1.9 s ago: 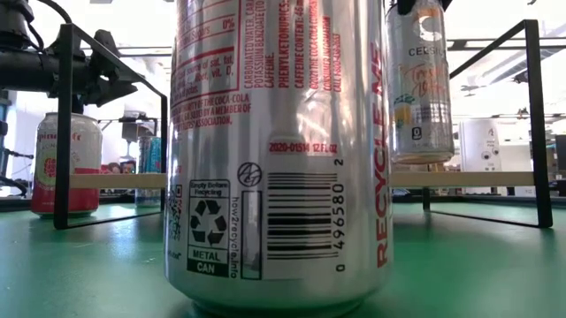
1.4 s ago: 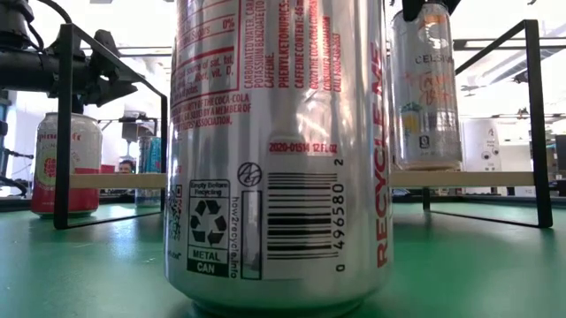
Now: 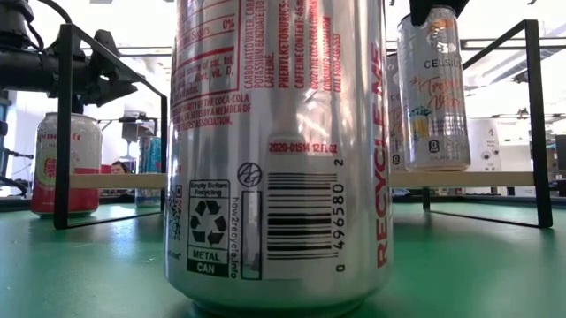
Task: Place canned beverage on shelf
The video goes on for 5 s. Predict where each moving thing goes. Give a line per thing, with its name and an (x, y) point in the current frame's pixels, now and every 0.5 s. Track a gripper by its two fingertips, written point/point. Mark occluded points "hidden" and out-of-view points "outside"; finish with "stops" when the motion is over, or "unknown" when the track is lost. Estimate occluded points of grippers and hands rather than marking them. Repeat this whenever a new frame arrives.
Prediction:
robot's right gripper: (412, 39)/(431, 55) (414, 39)/(432, 56) (413, 40)/(433, 57) (413, 33)/(436, 54) outside/(431, 27) (366, 36)/(365, 43) (322, 66)/(317, 64) (323, 73)/(308, 65) (321, 80)/(307, 73) (324, 67)/(315, 72) (312, 57)/(308, 66)

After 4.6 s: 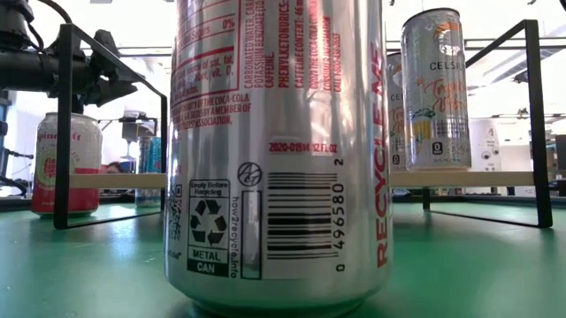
robot's right gripper: (325, 64)/(315, 70) (315, 59)/(310, 67) (321, 70)/(308, 78) (320, 85)/(306, 96) (320, 103)/(305, 111) (314, 104)/(308, 110) (319, 102)/(322, 110) (327, 102)/(335, 110) (326, 99)/(337, 109) (325, 99)/(337, 109) (324, 92)/(338, 106)

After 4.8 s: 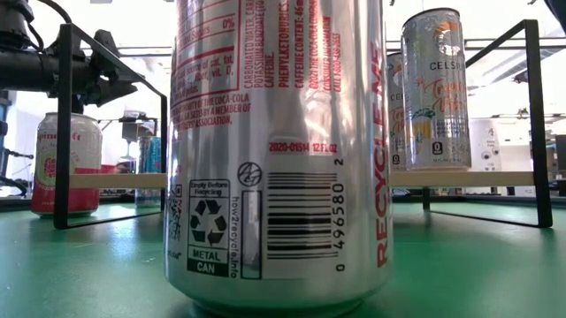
silver Diet Coke can: (279, 129) (279, 129) (279, 129) (279, 129) (279, 129) (279, 129) (279, 129) (279, 126) (280, 121) (280, 120) (277, 117)
robot's right gripper: (324, 97)/(337, 109) (330, 61)/(343, 80) outside outside outside outside outside outside outside outside/(269, 3) outside/(254, 29)

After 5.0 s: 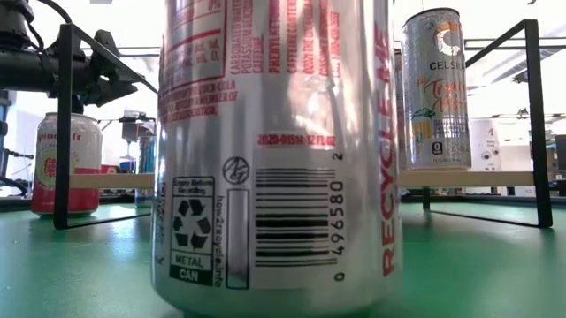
silver Diet Coke can: (277, 117) (303, 107) (353, 101) (412, 112) (423, 127) (425, 129) (427, 128) (427, 127) (427, 127) (417, 128) (403, 130)
robot's right gripper: outside/(254, 29) outside/(289, 55) outside/(353, 53) (360, 45)/(419, 88) (367, 70)/(424, 105) (361, 51)/(420, 103) outside/(417, 69) (462, 31)/(414, 80) (414, 39)/(366, 85) (409, 122)/(378, 137) (348, 114)/(381, 139)

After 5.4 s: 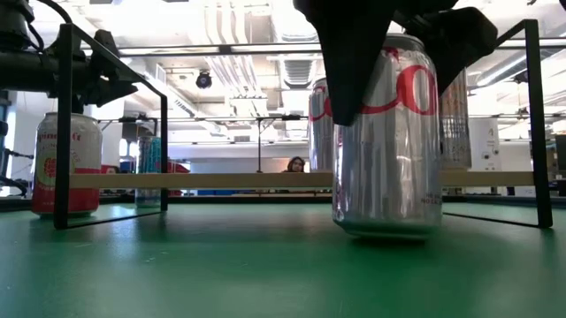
silver Diet Coke can: (386, 137) (386, 134) (386, 133) (385, 132) (384, 132) (374, 122) (362, 106) (353, 97) (348, 93) (348, 96) (344, 98)
robot's right gripper: (334, 128)/(390, 148) (332, 119)/(384, 145) (346, 105)/(385, 139) (372, 79)/(388, 120) (385, 58)/(383, 104) (376, 61)/(378, 102) (355, 40)/(366, 80) (340, 39)/(365, 66) (333, 59)/(365, 78) (329, 66)/(363, 82) (324, 69)/(360, 84)

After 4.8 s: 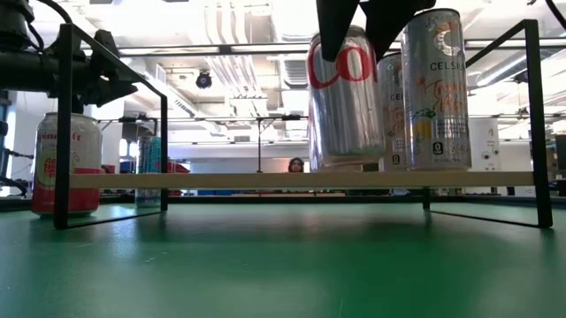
silver Diet Coke can: (346, 97) (340, 98) (337, 100) (336, 103) (335, 105) (334, 106) (335, 106) stops
robot's right gripper: (326, 68)/(360, 83) (321, 69)/(357, 85) (320, 77)/(353, 90) (315, 79)/(348, 93) (317, 81)/(351, 94) (316, 70)/(352, 86) (319, 34)/(352, 57) outside/(301, 23) (288, 42)/(281, 63) (303, 83)/(296, 99) (326, 94)/(317, 106)

